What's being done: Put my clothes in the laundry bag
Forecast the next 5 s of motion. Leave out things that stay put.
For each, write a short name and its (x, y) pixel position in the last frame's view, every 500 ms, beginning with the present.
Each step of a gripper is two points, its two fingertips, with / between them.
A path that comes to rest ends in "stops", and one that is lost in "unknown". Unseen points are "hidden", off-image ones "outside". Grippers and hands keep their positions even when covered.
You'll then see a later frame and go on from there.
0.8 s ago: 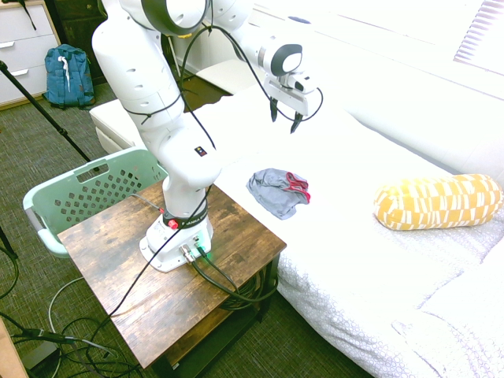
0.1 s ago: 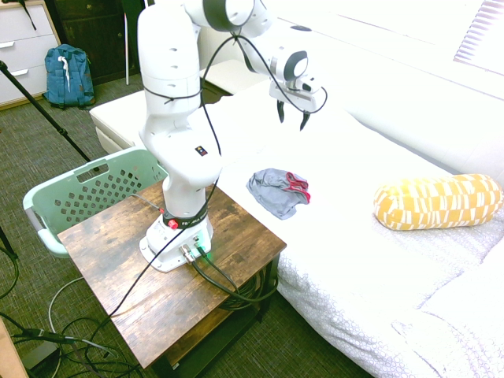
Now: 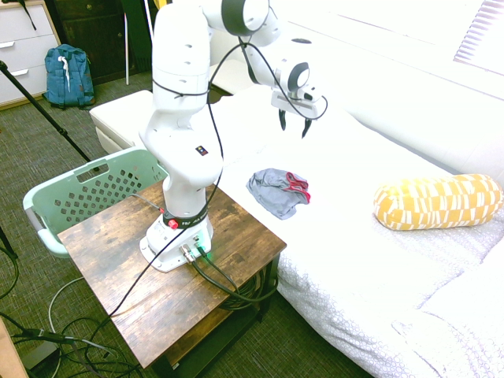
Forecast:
gray garment with red trim: (278, 191) (278, 191) (278, 191) (278, 191) (278, 191) (278, 189) (262, 176) (221, 157) (163, 168) (109, 178) hidden
robot gripper: (283, 131)/(302, 138) (283, 162)/(299, 169) (270, 178)/(288, 187) (269, 181)/(285, 189) (273, 183)/(280, 188) (275, 172)/(280, 175) (256, 149)/(261, 151) (203, 120)/(209, 120) (142, 132)/(147, 131) (85, 143)/(90, 141) (90, 146)/(100, 145)

